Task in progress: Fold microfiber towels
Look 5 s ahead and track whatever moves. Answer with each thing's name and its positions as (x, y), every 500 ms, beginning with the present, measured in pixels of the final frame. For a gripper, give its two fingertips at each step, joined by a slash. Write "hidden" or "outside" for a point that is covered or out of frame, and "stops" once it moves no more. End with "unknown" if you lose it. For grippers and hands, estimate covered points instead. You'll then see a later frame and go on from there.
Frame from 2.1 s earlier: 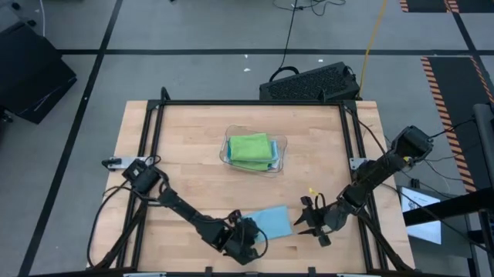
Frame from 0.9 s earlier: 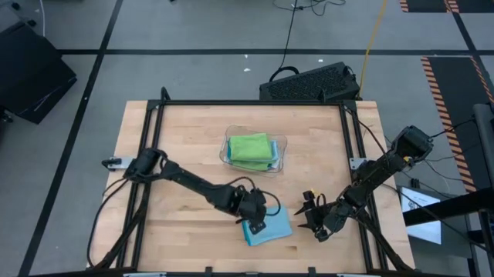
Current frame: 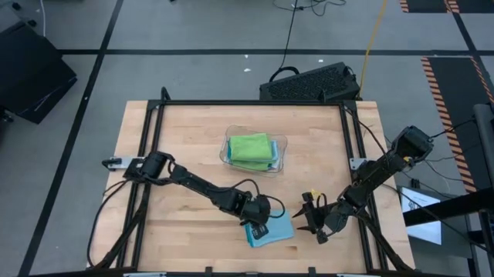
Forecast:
light blue microfiber towel: (269, 229) (271, 223) (268, 210) (263, 176) (258, 159) (255, 155) (253, 150) stops
robot's left gripper: (259, 218)/(261, 223) (266, 216)/(266, 216) (263, 208)/(263, 209) (261, 169)/(261, 170) (256, 148)/(256, 148) (252, 147)/(252, 148) (246, 136)/(247, 140) (240, 120)/(244, 130) (238, 147)/(240, 153) (230, 159)/(232, 164) (213, 165)/(214, 170)
robot's right gripper: (296, 228)/(292, 218) (282, 223)/(280, 208) (282, 220)/(279, 206) (300, 199)/(299, 184) (302, 196)/(301, 182) (301, 197)/(299, 182) (301, 197)/(299, 182) (301, 197)/(300, 182) (302, 191)/(302, 181) (305, 184)/(305, 183) (307, 176)/(307, 176)

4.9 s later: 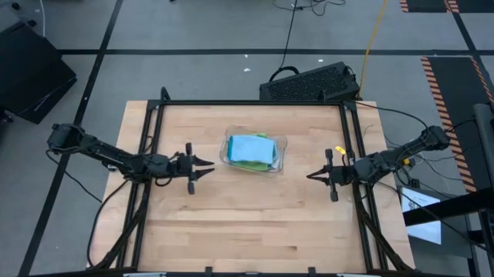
robot's left gripper: (215, 164)/(216, 169) (207, 169)/(207, 169) (208, 168)/(208, 169) (208, 165)/(208, 165) (208, 163)/(208, 163) (208, 163)/(208, 163) (203, 162)/(203, 162) (195, 164)/(195, 165) stops
robot's right gripper: (306, 177)/(306, 177) (308, 176)/(308, 176) (311, 174)/(311, 174) (309, 170)/(309, 170) (308, 160)/(308, 160) stops

